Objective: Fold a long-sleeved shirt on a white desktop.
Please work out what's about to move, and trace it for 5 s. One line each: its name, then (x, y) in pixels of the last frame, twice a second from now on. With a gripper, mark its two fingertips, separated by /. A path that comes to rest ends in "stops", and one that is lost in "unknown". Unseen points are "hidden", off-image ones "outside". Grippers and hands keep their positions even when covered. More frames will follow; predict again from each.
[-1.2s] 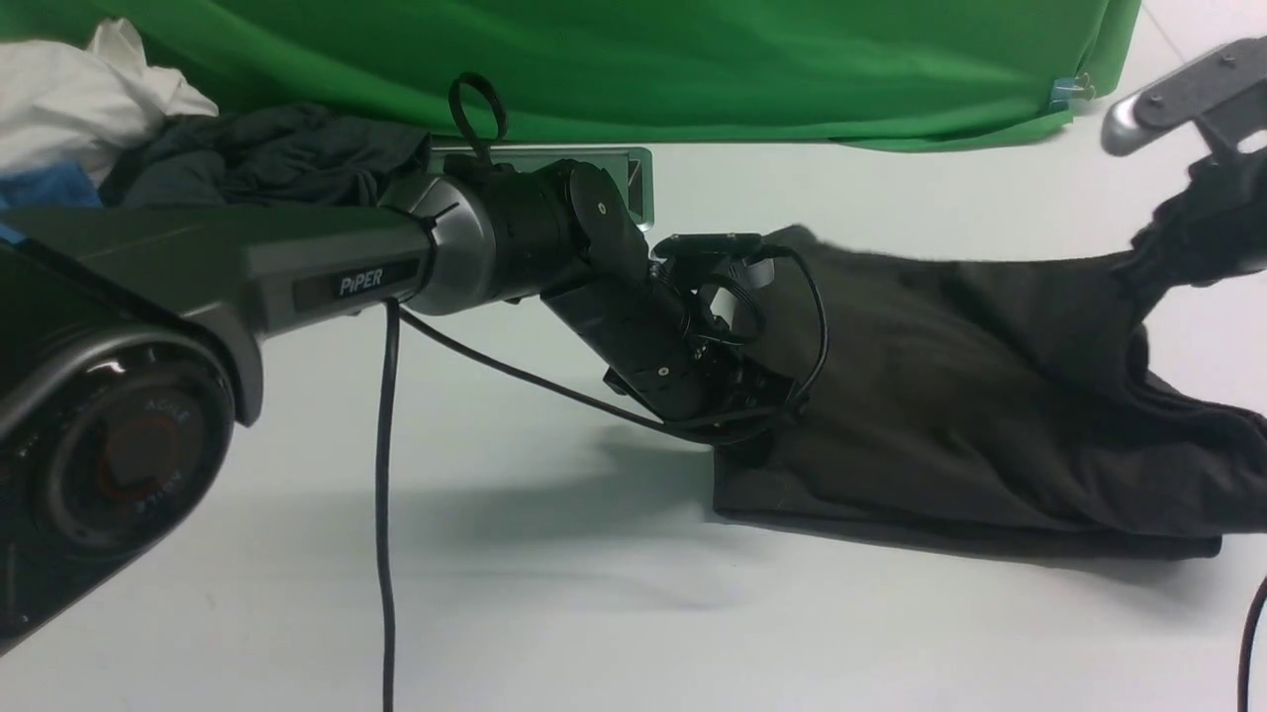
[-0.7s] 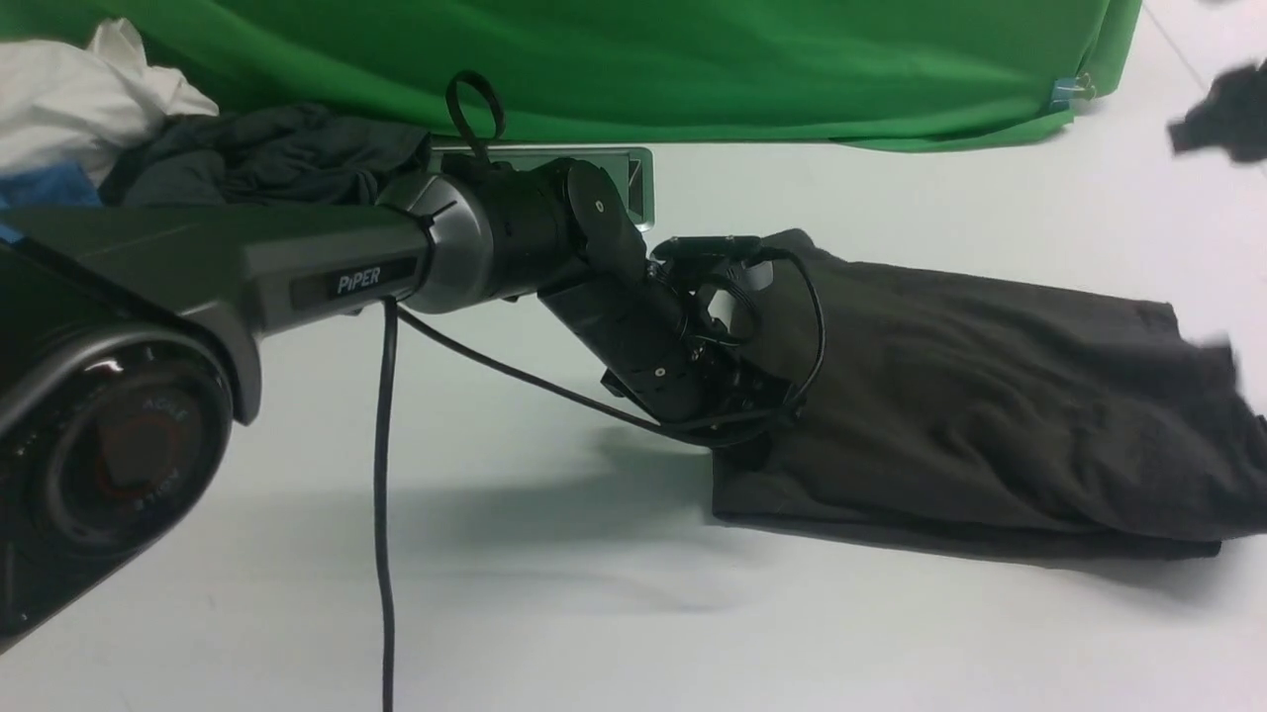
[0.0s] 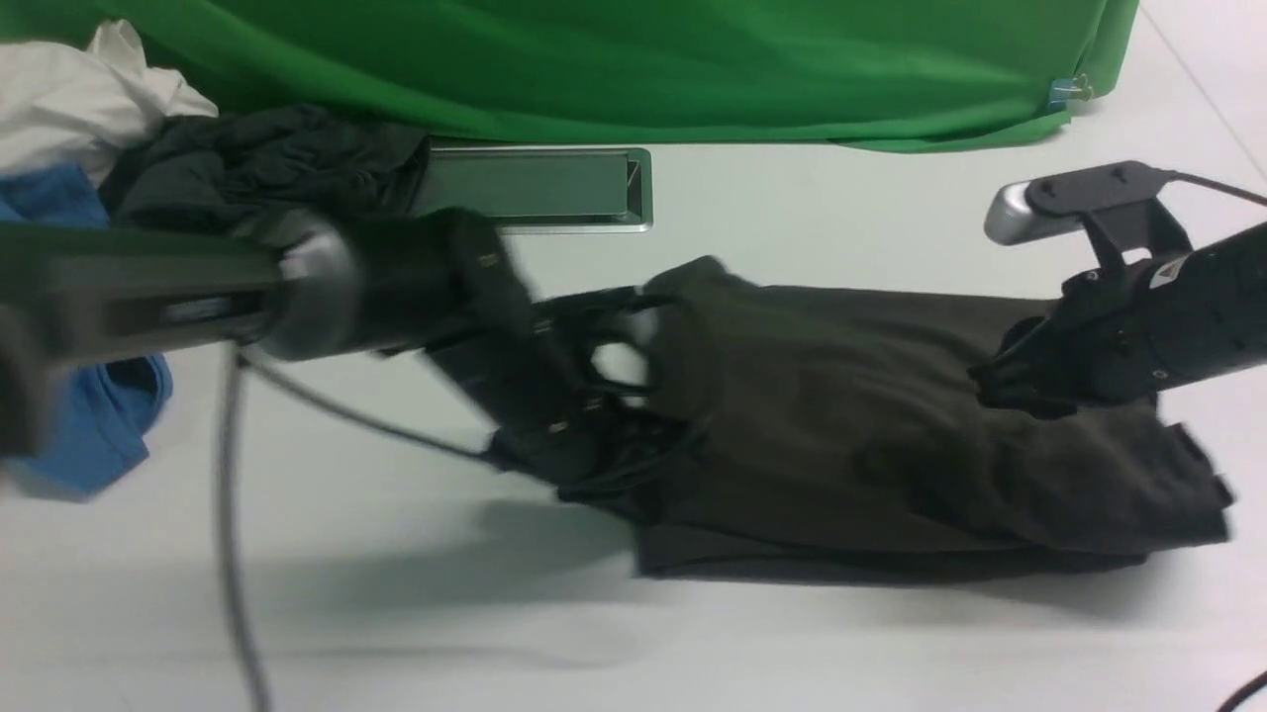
robot's left gripper: (643, 524)/(646, 524) (468, 493)/(471, 492) (354, 306)/(357, 306) (134, 479)/(138, 479) (56, 541)/(61, 542) (6, 666)/(11, 667) outside outside outside (6, 568)/(12, 569) (65, 612)/(70, 612)
robot's right gripper: (979, 388)/(1013, 381) (952, 370)/(985, 363) (975, 293)/(1011, 283) (810, 469)/(814, 465) (569, 422)/(578, 414) (820, 153)/(834, 142) outside outside outside stops

